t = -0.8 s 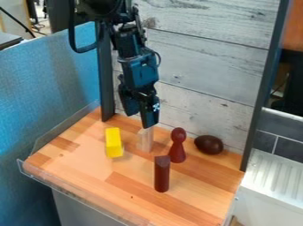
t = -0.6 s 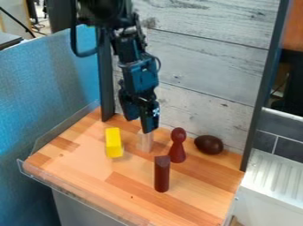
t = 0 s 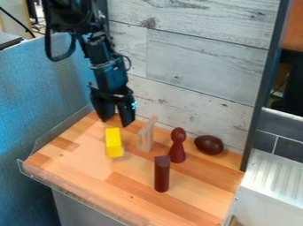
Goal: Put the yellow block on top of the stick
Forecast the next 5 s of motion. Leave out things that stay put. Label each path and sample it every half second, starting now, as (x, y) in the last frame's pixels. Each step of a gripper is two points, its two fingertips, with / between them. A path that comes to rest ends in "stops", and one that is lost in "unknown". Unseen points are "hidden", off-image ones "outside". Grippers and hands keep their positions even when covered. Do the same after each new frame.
yellow block: (114, 142) (114, 142) (114, 142) (114, 142) (113, 142) (111, 142) (110, 142) (110, 130) (114, 119) (125, 114) (135, 117)
robot gripper: (106, 120)/(127, 125) (97, 122)/(122, 128) (90, 123)/(118, 128) (89, 126)/(118, 128) (95, 134)/(122, 136) (98, 138)/(121, 140) (100, 143)/(119, 144) (101, 129)/(119, 133) (104, 117)/(122, 121) (115, 111)/(133, 115) (124, 112)/(141, 118)

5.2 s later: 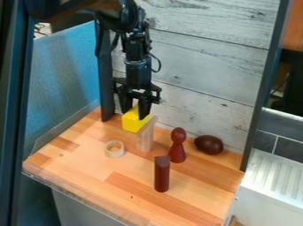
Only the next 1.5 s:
yellow block: (137, 118) (139, 118) (142, 118) (144, 117)
robot gripper: (126, 114)/(143, 119) (129, 114)/(146, 119) (132, 114)/(149, 119) (134, 114)/(151, 119)

